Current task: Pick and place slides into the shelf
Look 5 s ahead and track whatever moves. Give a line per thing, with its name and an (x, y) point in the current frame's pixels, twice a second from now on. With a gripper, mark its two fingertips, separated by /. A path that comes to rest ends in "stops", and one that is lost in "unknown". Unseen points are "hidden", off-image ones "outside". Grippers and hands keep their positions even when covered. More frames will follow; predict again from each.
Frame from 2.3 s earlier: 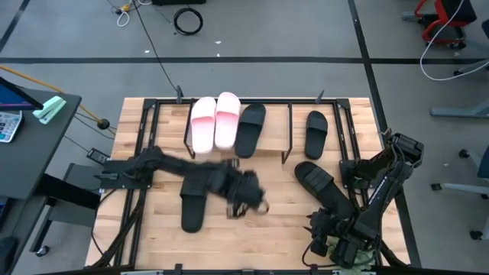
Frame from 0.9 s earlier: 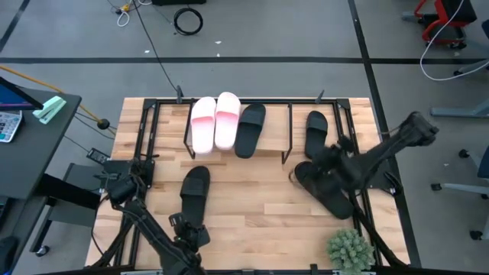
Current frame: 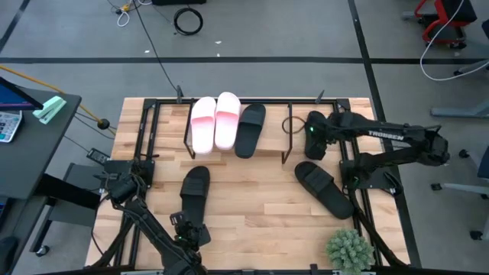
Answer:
small black slide: (316, 135) (316, 135) (316, 135) (314, 126) (319, 121) (324, 120) (307, 122) (281, 125) (276, 121) (273, 119) (274, 116)
robot's right gripper: (316, 143)/(322, 134) (321, 134)/(326, 125) (320, 131)/(323, 121) (316, 120)/(318, 116) (321, 114)/(321, 114) (331, 112)/(331, 112) (311, 111)/(311, 111) (285, 118)/(285, 118) (281, 113)/(281, 113) stops

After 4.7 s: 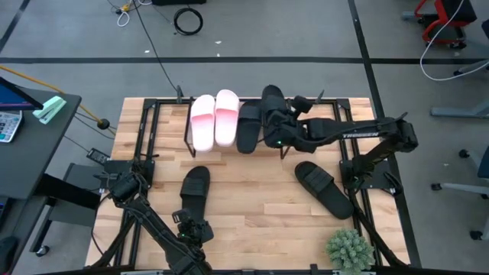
large black slide: (195, 199) (195, 199) (195, 199) (195, 199) (195, 199) (196, 196) (207, 192) (214, 191) stops
robot's left gripper: (191, 223)/(193, 228) (192, 224)/(193, 228) (192, 224)/(194, 228) (193, 223)/(195, 228) (193, 220)/(195, 229) (190, 206)/(192, 215) (193, 194)/(193, 198) (206, 203)/(206, 204) (209, 203)/(208, 210) stops
robot's right gripper: (281, 108)/(281, 108) (281, 109)/(281, 109) (279, 114)/(280, 112) (276, 121)/(279, 114) (279, 158)/(281, 149) (288, 193)/(288, 183) (288, 194)/(288, 185) (288, 201)/(289, 192) (293, 218)/(293, 213) (320, 201)/(319, 194) (329, 193)/(327, 182)

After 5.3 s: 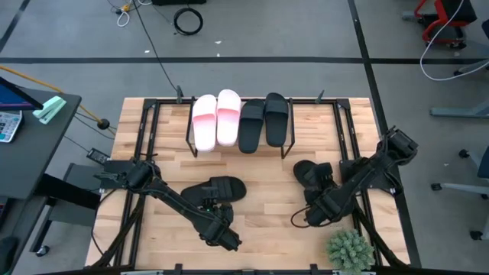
large black slide: (323, 187) (317, 186) (295, 197) (275, 200) (268, 185) (264, 182) (261, 183) (261, 183) (262, 172) (263, 152) (264, 144)
robot's left gripper: (208, 201)/(208, 210) (208, 201)/(208, 210) (209, 203)/(209, 210) (209, 203)/(209, 210) (209, 204)/(209, 210) (209, 203)/(209, 210) (207, 208)/(207, 213) (206, 211)/(206, 213) stops
robot's right gripper: (323, 185)/(320, 174) (312, 180)/(311, 174) (294, 196)/(294, 195) (270, 183)/(270, 182) (265, 166)/(266, 165) (264, 175)/(266, 169) (268, 206)/(269, 203) (255, 228)/(255, 228) (255, 205)/(255, 205) (253, 177)/(253, 177) (259, 174)/(259, 174)

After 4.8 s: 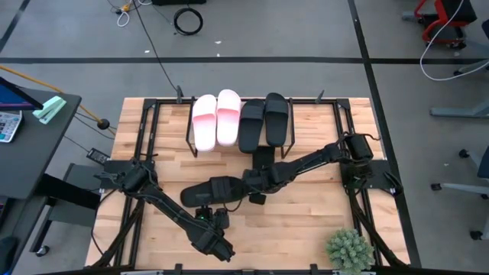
large black slide: (214, 191) (214, 191) (214, 191) (214, 191) (214, 191) (217, 193) (234, 199) (242, 202) (243, 192) stops
robot's left gripper: (206, 211)/(206, 213) (204, 214)/(204, 216) (202, 216)/(203, 218) (207, 210)/(206, 216) (211, 189)/(209, 196) (221, 188)/(219, 194) (238, 188)/(238, 189) (242, 187)/(242, 188) (240, 178)/(240, 179) (240, 177)/(240, 177) (246, 176)/(246, 177)
robot's right gripper: (255, 176)/(255, 176) (259, 167)/(259, 167) (263, 174)/(263, 174) (270, 211)/(270, 211) (279, 224)/(279, 224) (277, 221)/(277, 220) (276, 220)/(276, 220) (270, 231)/(270, 231) (267, 239)/(266, 236) (265, 243)/(261, 234) (279, 241)/(277, 233)

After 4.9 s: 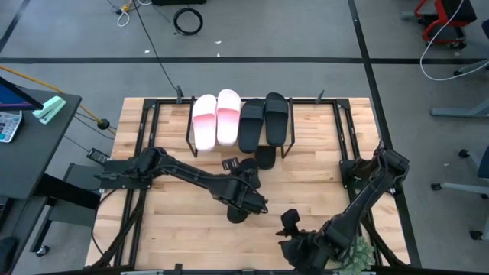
large black slide: (243, 190) (248, 188) (240, 170) (239, 161) (239, 161) (238, 160) (238, 160) (239, 150) (239, 138) stops
robot's left gripper: (242, 176)/(242, 176) (246, 174)/(246, 174) (237, 160)/(238, 162) (237, 148)/(239, 151) (237, 162)/(241, 171) (224, 203)/(225, 206) (212, 218)/(212, 218) (211, 220)/(211, 220) (210, 221)/(210, 221) (207, 225)/(207, 226) (197, 225)/(197, 225)
robot's right gripper: (279, 243)/(276, 234) (276, 236)/(275, 228) (277, 237)/(276, 228) (277, 237)/(276, 228) (276, 237)/(276, 229) (265, 231)/(265, 230) (244, 213)/(244, 213) (234, 188)/(234, 188) (235, 161)/(235, 161) (238, 191)/(238, 191) (302, 225)/(302, 224)

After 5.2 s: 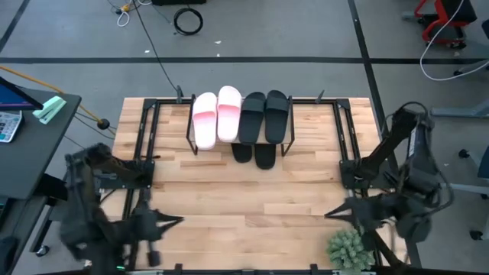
robot's left gripper: (184, 219)/(184, 220) (178, 205)/(178, 207) (178, 171)/(179, 172) (172, 156)/(173, 157) (182, 170)/(182, 173) (194, 162)/(194, 165) (190, 172)/(190, 175) (185, 161)/(184, 163) (190, 160)/(189, 163) stops
robot's right gripper: (323, 219)/(323, 217) (316, 212)/(316, 211) (317, 200)/(317, 198) (301, 161)/(301, 161) (298, 154)/(298, 153) (307, 159)/(307, 159) (309, 163)/(309, 162) (316, 161)/(316, 160) (312, 158)/(312, 157) (308, 162)/(308, 161) (308, 161)/(307, 160)

